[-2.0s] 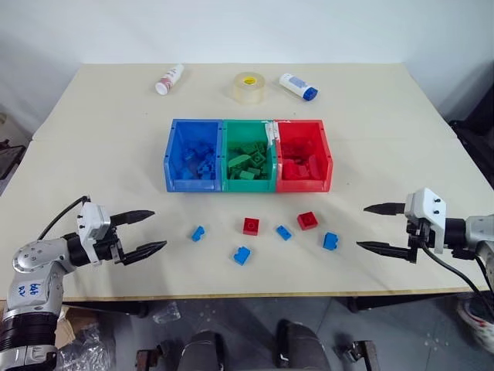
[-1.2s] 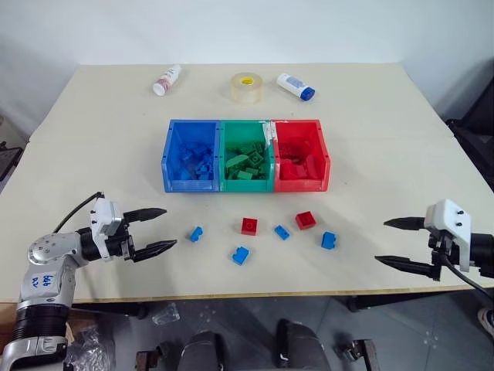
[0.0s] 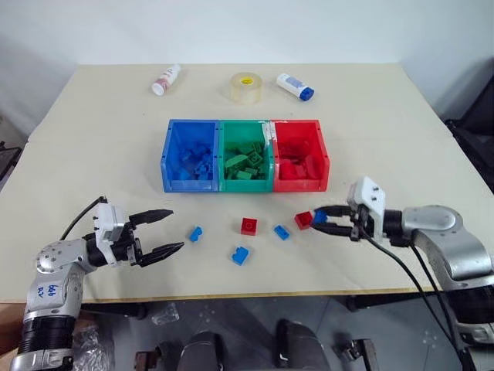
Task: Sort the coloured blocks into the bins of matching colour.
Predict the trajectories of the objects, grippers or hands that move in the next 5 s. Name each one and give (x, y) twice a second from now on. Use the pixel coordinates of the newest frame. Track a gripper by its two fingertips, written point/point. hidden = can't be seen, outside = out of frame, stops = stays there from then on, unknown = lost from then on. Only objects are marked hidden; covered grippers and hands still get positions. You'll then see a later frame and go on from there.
blue square block: (320, 217) (230, 148) (178, 175) (155, 198) (145, 203) (145, 203) (145, 203) (145, 203) (144, 204) (140, 206) (144, 203)
red square block: (305, 220) (305, 220) (299, 220) (301, 220) (306, 220) (306, 220) (306, 220) (307, 219) (301, 197) (287, 148) (291, 147)
left gripper: (174, 212)/(184, 243) (179, 203)/(189, 235) (176, 200)/(188, 231) (172, 201)/(184, 231) (167, 201)/(179, 230) (165, 209)/(174, 242) (163, 213)/(171, 247) (163, 219)/(170, 256) (163, 217)/(171, 254) (167, 208)/(175, 244) (171, 204)/(177, 240)
right gripper: (313, 210)/(310, 225) (229, 139)/(218, 155) (206, 127)/(188, 158) (254, 161)/(243, 193) (299, 192)/(294, 226) (335, 212)/(330, 245) (331, 206)/(325, 239) (304, 206)/(300, 230) (301, 184)/(294, 204) (306, 124)/(286, 150) (313, 158)/(302, 190)

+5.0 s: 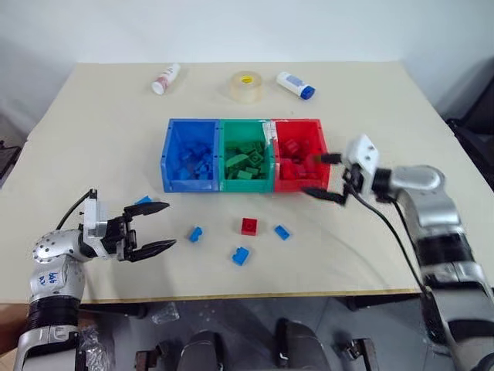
small narrow blue block: (282, 232) (282, 232) (282, 232) (282, 232) (270, 222) (231, 194) (191, 166) (182, 163) (186, 163) stops
left gripper: (171, 204)/(177, 240) (171, 204)/(178, 238) (175, 208)/(181, 243) (174, 219)/(181, 255) (174, 215)/(182, 252) (175, 214)/(183, 251) (175, 213)/(184, 249) (176, 209)/(184, 245) (177, 209)/(184, 245) (175, 215)/(181, 252) (170, 225)/(177, 263)
right gripper: (313, 158)/(302, 190) (363, 209)/(357, 245) (296, 215)/(292, 248) (282, 224)/(279, 240) (274, 219)/(272, 227) (238, 176)/(230, 197) (202, 133)/(188, 168) (258, 171)/(251, 209) (304, 205)/(302, 241) (281, 209)/(279, 239) (245, 216)/(242, 234)

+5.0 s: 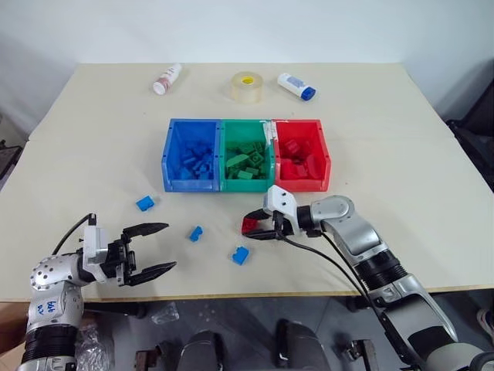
blue square block: (144, 203) (144, 203) (135, 208) (144, 203) (144, 203) (144, 203) (144, 203) (144, 203) (138, 206) (134, 209) (134, 209)
red square block: (291, 147) (291, 147) (279, 145) (287, 146) (287, 146) (287, 146) (287, 146) (287, 146) (284, 146) hidden (276, 145)
small narrow blue block: (189, 162) (189, 162) (179, 164) (188, 162) (188, 162) (188, 162) (188, 162) (188, 162) (182, 163) (178, 165) (178, 165)
red square block: (249, 226) (269, 174) (291, 152) (298, 153) (298, 153) (298, 153) (298, 153) (298, 153) (292, 153) (288, 152) (288, 152)
blue square block: (240, 256) (240, 256) (234, 257) (240, 256) (240, 256) (240, 256) (240, 255) (238, 249) (203, 185) (179, 154) (179, 158)
left gripper: (170, 225)/(177, 263) (165, 218)/(173, 254) (174, 206)/(181, 241) (174, 209)/(182, 243) (170, 208)/(177, 242) (173, 213)/(179, 249) (173, 224)/(179, 262) (173, 228)/(179, 267) (175, 224)/(181, 262) (173, 219)/(181, 256) (169, 217)/(179, 252)
right gripper: (245, 216)/(242, 234) (269, 163)/(262, 181) (307, 121)/(285, 147) (316, 188)/(309, 221) (356, 220)/(358, 261) (282, 227)/(286, 267) (245, 240)/(248, 266) (229, 241)/(231, 259) (200, 164)/(193, 190) (203, 137)/(192, 169) (259, 176)/(255, 213)

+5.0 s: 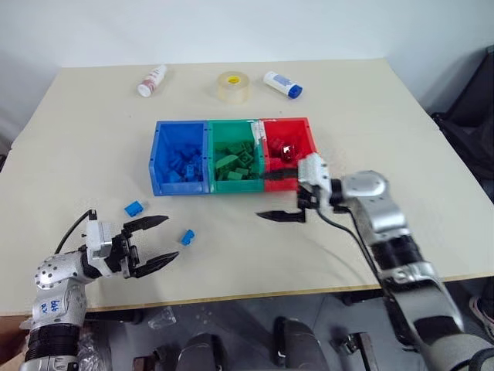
blue square block: (134, 209) (137, 207) (147, 202) (147, 202) hidden (149, 202) (143, 205) (147, 203) (145, 203) (149, 205) (176, 172)
red square block: (276, 145) (279, 145) (289, 147) (291, 147) (294, 148) (292, 147) (286, 146) stops
small narrow blue block: (178, 165) (180, 164) (190, 162) (191, 161) (194, 161) (193, 161) (186, 162) stops
red square block: (288, 152) (290, 153) (300, 154) (301, 154) (305, 155) (303, 154) (297, 153) stops
blue square block: (179, 158) (182, 158) (191, 156) (193, 156) (196, 156) (194, 156) (188, 157) stops
small narrow blue block: (188, 237) (190, 237) (198, 233) (196, 226) (196, 187) (200, 158) (195, 164) stops
left gripper: (169, 217)/(179, 252) (143, 240)/(163, 271) (160, 231)/(180, 259) (194, 214)/(204, 230) (195, 179)/(203, 187) (191, 144)/(207, 160) (154, 172)/(176, 198) (110, 217)/(136, 236) (138, 197)/(158, 214) (153, 198)/(163, 208) (177, 160)/(190, 173)
right gripper: (259, 176)/(255, 213) (303, 204)/(305, 239) (301, 202)/(302, 237) (305, 205)/(302, 240) (308, 201)/(303, 236) (308, 198)/(302, 233) (301, 197)/(297, 232) (296, 198)/(295, 233) (301, 199)/(299, 234) (305, 199)/(301, 234) (307, 199)/(302, 234)

